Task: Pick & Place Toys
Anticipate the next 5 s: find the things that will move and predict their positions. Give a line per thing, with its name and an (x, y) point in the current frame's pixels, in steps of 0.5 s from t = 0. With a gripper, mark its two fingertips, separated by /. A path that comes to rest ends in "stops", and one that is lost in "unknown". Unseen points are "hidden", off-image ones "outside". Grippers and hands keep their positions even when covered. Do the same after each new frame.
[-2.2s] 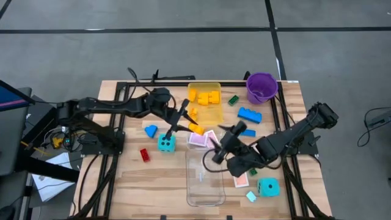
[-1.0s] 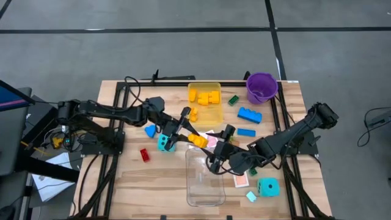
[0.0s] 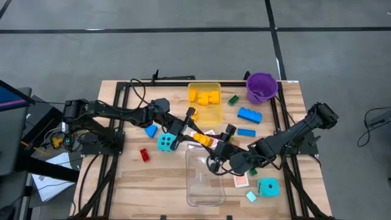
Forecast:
yellow toy brick: (203, 139) hidden hidden (210, 92) hidden hidden (214, 90) (214, 89) hidden hidden (215, 90)
robot's left gripper: (204, 137)/(201, 143) (202, 115)/(200, 128) (177, 134)/(174, 143) (169, 137)/(167, 143) stops
robot's right gripper: (202, 142)/(205, 134) (206, 137)/(209, 132) (212, 113)/(216, 110) (210, 97)/(213, 94) (208, 98)/(210, 95) (211, 95)/(213, 91) (215, 95)/(216, 90) (215, 95)/(218, 86) (213, 92)/(219, 82) (214, 93)/(223, 85) (224, 118)/(235, 111)

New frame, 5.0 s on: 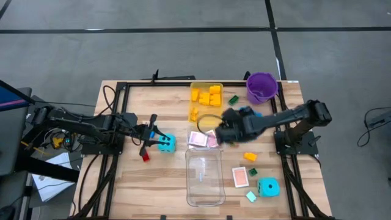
robot's left gripper: (168, 138)/(167, 143) (168, 138)/(167, 142) (168, 138)/(167, 143) (169, 137)/(167, 142) (170, 136)/(168, 141) (170, 134)/(169, 139) (170, 134)/(169, 139) (170, 135)/(169, 140) (153, 112)/(154, 117) (136, 98)/(138, 103) (127, 86)/(131, 90)
robot's right gripper: (224, 118)/(235, 111) (233, 133)/(243, 125) (238, 144)/(247, 135) (243, 156)/(252, 147) (244, 159)/(253, 150) (248, 161)/(256, 152) (249, 161)/(257, 153) (252, 159)/(255, 155) (248, 152)/(251, 149) (224, 132)/(227, 128) (216, 99)/(219, 95)

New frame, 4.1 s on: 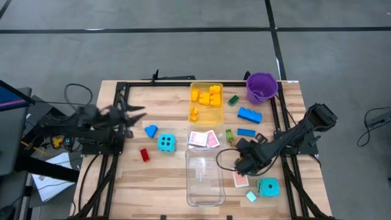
yellow sloped toy brick: hidden hidden hidden (210, 82) (206, 88) (204, 92) (202, 94) (200, 95) stops
robot's left gripper: (146, 108)/(148, 113) (132, 92)/(135, 96) (127, 86)/(131, 90) (128, 87)/(131, 90) (129, 87)/(133, 91) (132, 88)/(135, 92) (132, 88)/(135, 92) (132, 88)/(135, 92) (132, 89)/(136, 93) (140, 96)/(143, 100) (152, 99)/(154, 103)
robot's right gripper: (244, 149)/(246, 146) (221, 126)/(224, 122) (214, 95)/(217, 91) (210, 88)/(214, 86) (207, 94)/(211, 92) (206, 96)/(210, 94) (206, 96)/(209, 94) (203, 94)/(209, 90) (204, 100)/(211, 94) (222, 125)/(230, 118) (233, 145)/(240, 137)

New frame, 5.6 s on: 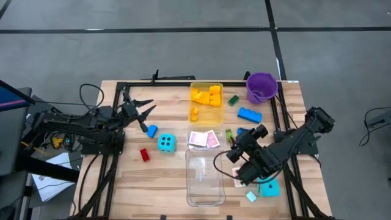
robot's right gripper: (231, 136)/(240, 129) (234, 146)/(244, 136) (245, 172)/(260, 163) (255, 181)/(276, 179) (259, 185)/(280, 183) (263, 190)/(282, 186) (270, 199)/(272, 179) (271, 200)/(270, 180) (270, 196)/(271, 177) stops

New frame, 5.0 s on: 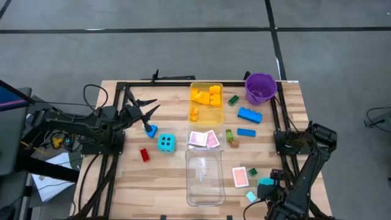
robot's left gripper: (158, 99)/(161, 104) (158, 99)/(161, 104) (159, 100)/(162, 105) (160, 100)/(162, 105) (160, 100)/(162, 105) (160, 101)/(162, 105) (160, 101)/(162, 105) (161, 101)/(163, 106) (165, 104)/(167, 108) stops

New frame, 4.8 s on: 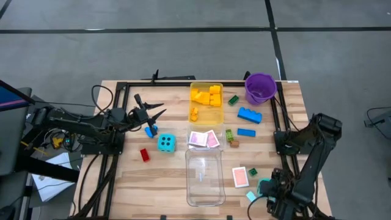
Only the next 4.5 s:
large turquoise die: (268, 188) (268, 189) (268, 189) (267, 189) (267, 189) (263, 188) (250, 179) (236, 171) (221, 168) (207, 166)
robot's left gripper: (165, 104)/(167, 108) (165, 104)/(167, 108) (165, 104)/(167, 108) (165, 104)/(167, 108) (165, 104)/(167, 108) (165, 104)/(167, 108) (165, 104)/(167, 108) (165, 105)/(167, 109) (166, 109)/(167, 114) (169, 125)/(170, 130)
robot's right gripper: (268, 199)/(271, 181) (268, 196)/(272, 179) (267, 197)/(270, 180) (267, 197)/(270, 180) (266, 197)/(269, 180) (263, 195)/(267, 180) (252, 188)/(257, 174) (220, 171)/(225, 154) (205, 172)/(209, 157) (202, 173)/(208, 157)

